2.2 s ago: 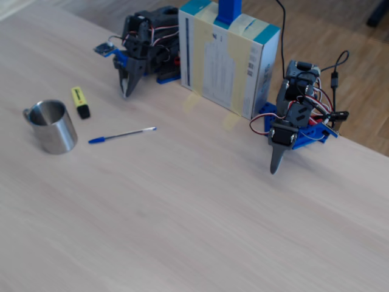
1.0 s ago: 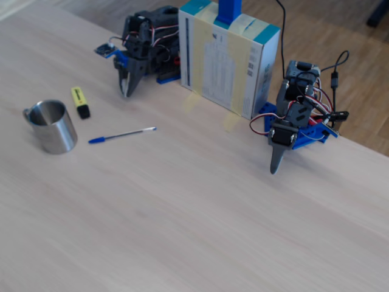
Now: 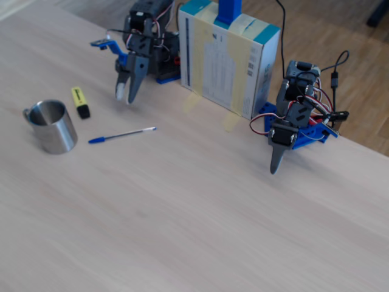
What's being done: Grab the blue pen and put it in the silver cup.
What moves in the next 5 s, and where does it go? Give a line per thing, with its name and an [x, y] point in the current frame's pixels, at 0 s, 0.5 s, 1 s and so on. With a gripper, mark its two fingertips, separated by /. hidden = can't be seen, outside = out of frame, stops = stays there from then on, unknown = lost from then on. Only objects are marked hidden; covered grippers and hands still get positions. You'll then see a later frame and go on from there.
gripper: [125, 106]/[125, 106] [128, 106]/[128, 107] [116, 111]/[118, 110] [98, 124]/[102, 120] [96, 133]/[101, 128] [104, 140]/[109, 132] [106, 145]/[110, 138] [110, 146]/[113, 139] [108, 153]/[111, 146] [110, 148]/[113, 142] [112, 147]/[115, 141]

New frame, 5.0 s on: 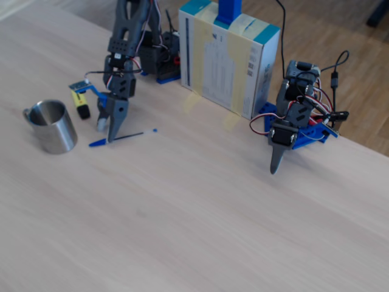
blue ballpoint pen: [123, 137] [123, 137] [123, 136] [122, 135] [122, 134] [122, 134] [125, 130] [124, 124] [122, 116] [121, 100] [109, 86]
gripper: [112, 147]/[115, 141] [111, 147]/[113, 143] [112, 146]/[114, 143] [114, 145]/[115, 144] [115, 144]/[115, 144] [115, 144]/[115, 144] [115, 141]/[115, 141] [112, 136]/[112, 136] [110, 122]/[110, 122] [110, 102]/[110, 103] [102, 80]/[102, 81]

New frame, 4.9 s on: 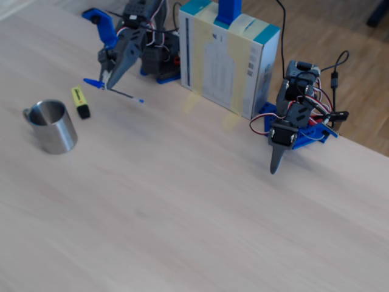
blue ballpoint pen: [113, 91] [92, 67] [71, 53] [62, 38] [56, 30] [41, 42] [32, 54] [27, 64] [26, 74] [27, 85] [27, 94]
gripper: [105, 86]/[104, 87] [85, 53]/[84, 54] [62, 44]/[61, 44] [55, 19]/[54, 20] [51, 0]/[49, 1] [35, 23]/[34, 23] [23, 41]/[22, 41] [19, 52]/[18, 52] [19, 61]/[18, 62] [19, 75]/[18, 75] [18, 85]/[17, 85]

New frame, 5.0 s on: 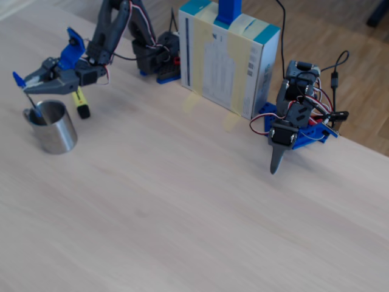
blue ballpoint pen: [27, 94] [35, 109] [37, 114] [42, 116] [44, 116] [45, 119] [47, 125] stops
gripper: [18, 85]/[17, 85] [22, 105]/[22, 105] [23, 111]/[22, 111] [26, 116]/[26, 116] [30, 114]/[30, 114] [30, 114]/[30, 114] [29, 114]/[25, 114] [37, 118]/[30, 119] [36, 117]/[30, 118] [41, 102]/[32, 105] [51, 89]/[42, 94]

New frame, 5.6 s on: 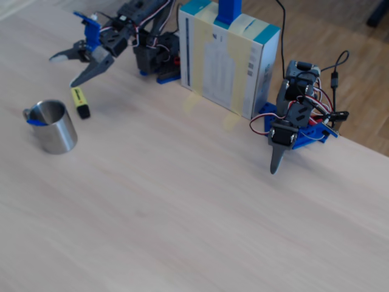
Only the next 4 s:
gripper: [64, 83]/[58, 86] [73, 78]/[66, 82] [84, 85]/[76, 88] [95, 93]/[90, 92] [104, 97]/[100, 93] [114, 99]/[112, 92] [121, 100]/[121, 94] [121, 99]/[121, 99] [121, 99]/[121, 99]

